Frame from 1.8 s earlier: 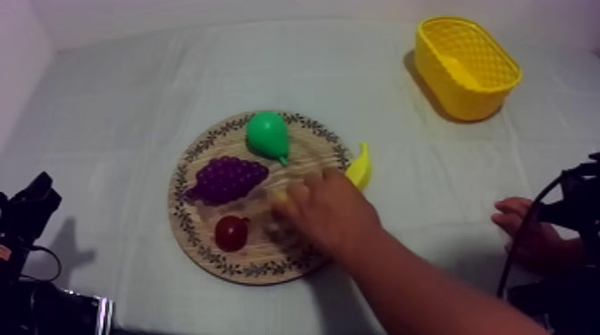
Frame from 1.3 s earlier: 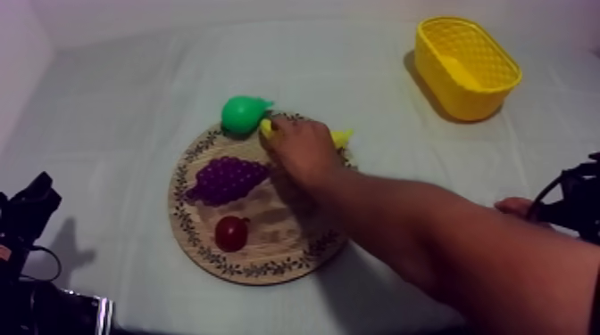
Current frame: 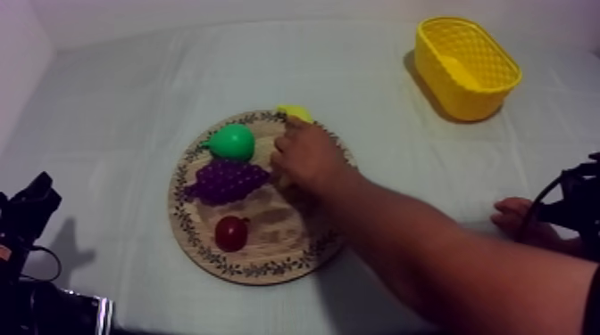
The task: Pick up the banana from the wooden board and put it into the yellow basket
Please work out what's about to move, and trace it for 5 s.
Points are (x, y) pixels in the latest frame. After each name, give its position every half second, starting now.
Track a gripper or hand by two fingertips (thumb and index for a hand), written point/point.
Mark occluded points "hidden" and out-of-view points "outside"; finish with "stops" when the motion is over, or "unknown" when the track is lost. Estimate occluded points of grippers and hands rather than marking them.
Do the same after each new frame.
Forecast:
yellow banana: (310, 138) (270, 107) (239, 101) (224, 116) (211, 112) (210, 145) (235, 153) (316, 197) (315, 198) (316, 217) (316, 217)
hand on the left: (286, 157)/(288, 118) (241, 122)/(235, 85) (208, 113)/(195, 80) (194, 129)/(174, 99) (181, 124)/(154, 88) (189, 174)/(148, 155) (205, 177)/(179, 160) (287, 203)/(279, 169) (287, 211)/(289, 182) (289, 225)/(293, 194) outside

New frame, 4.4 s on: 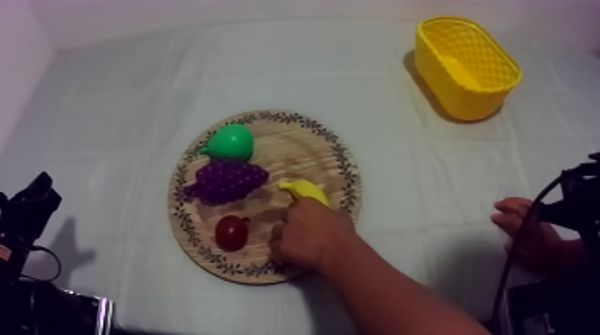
hand on the left: (289, 225)/(293, 194) outside outside outside outside outside outside outside outside (292, 229)/(281, 200) (291, 227)/(279, 198)
hand on the right: (507, 247)/(493, 218) (507, 247)/(494, 217) (511, 244)/(495, 215) (561, 204)/(548, 174) outside outside outside outside outside (538, 268)/(529, 244) (538, 268)/(529, 244)

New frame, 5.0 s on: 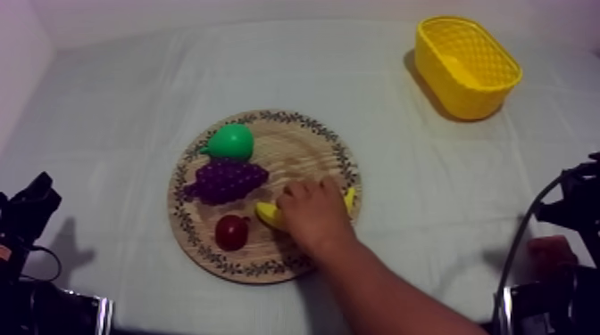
hand on the right: (538, 268)/(529, 244) (549, 258)/(546, 238) outside outside outside outside outside outside outside outside outside
robot's right gripper: (566, 175)/(566, 174) (566, 175)/(566, 174) (565, 175)/(566, 175) (565, 175)/(566, 174) (564, 174)/(564, 174) (562, 146)/(563, 146) (526, 67)/(527, 66) (411, 113)/(412, 111) (355, 173)/(355, 171) (422, 135)/(422, 134) (513, 166)/(514, 165)

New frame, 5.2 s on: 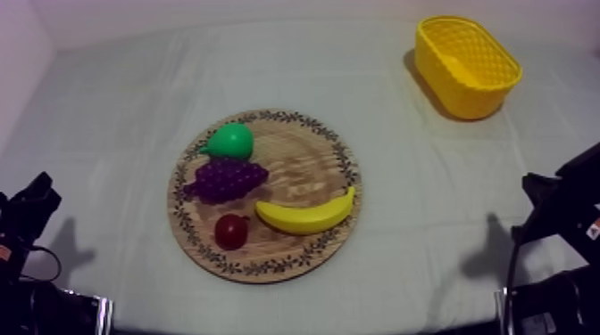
robot's right gripper: (525, 179)/(526, 179) (545, 175)/(546, 175) (551, 171)/(551, 171) (554, 169)/(555, 169) (552, 170)/(553, 170) (551, 173)/(552, 173) (550, 169)/(551, 169) (546, 167)/(547, 167) (541, 170)/(542, 170) stops

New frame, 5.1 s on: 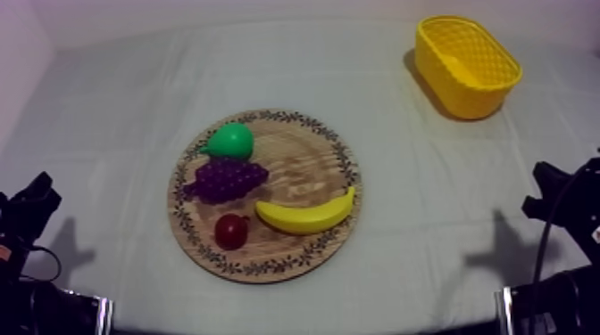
robot's right gripper: (538, 167)/(539, 167) (548, 143)/(548, 143) (554, 107)/(555, 107) (558, 59)/(559, 59) (551, 38)/(552, 38) (538, 108)/(539, 108) (542, 163)/(543, 163) (547, 168)/(548, 168) (538, 169)/(539, 169) (517, 176)/(518, 176) (525, 181)/(526, 181)

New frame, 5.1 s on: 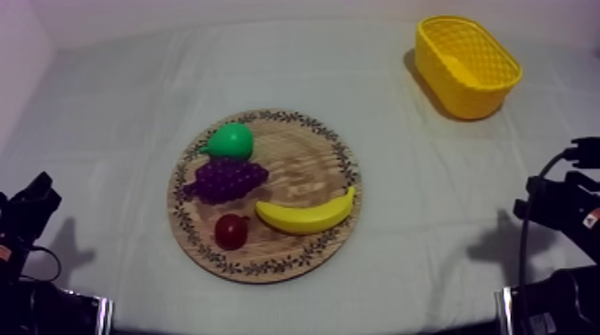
robot's right gripper: (531, 182)/(531, 182) (551, 166)/(552, 166) outside (552, 163)/(552, 163) (551, 156)/(552, 156) (559, 109)/(560, 108) (558, 79)/(559, 79) (549, 159)/(549, 159) (557, 138)/(557, 138) (549, 85)/(550, 84) (547, 169)/(548, 169)

